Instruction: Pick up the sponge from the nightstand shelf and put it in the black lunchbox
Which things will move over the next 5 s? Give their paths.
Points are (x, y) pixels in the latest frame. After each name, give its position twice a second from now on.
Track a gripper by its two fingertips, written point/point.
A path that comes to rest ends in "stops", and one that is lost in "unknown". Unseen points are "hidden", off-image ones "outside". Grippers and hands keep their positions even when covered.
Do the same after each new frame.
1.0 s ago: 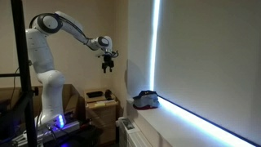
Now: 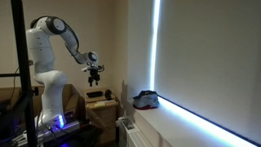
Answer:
yellow sponge: (99, 105) (99, 105) (99, 105) (99, 105) (99, 105) (99, 105) (99, 105) (99, 105) (100, 102) (101, 98) (97, 89)
gripper: (97, 85)/(91, 86) (97, 89)/(92, 91) (95, 94)/(93, 94) (94, 97)/(92, 96) (94, 101)/(93, 99) (97, 102)/(97, 100) (98, 104)/(98, 101) (99, 108)/(98, 104) (100, 106)/(100, 105) (101, 103)/(101, 102) (97, 90)/(97, 89)

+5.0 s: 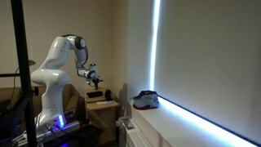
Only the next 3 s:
yellow sponge: (97, 89) (95, 90) (93, 92) (94, 93) stops
gripper: (97, 90)/(97, 89) (96, 90)/(96, 90) (93, 92)/(92, 91) (94, 93)/(94, 93) (95, 93)/(94, 93) (95, 95)/(95, 93) (96, 92)/(95, 89)

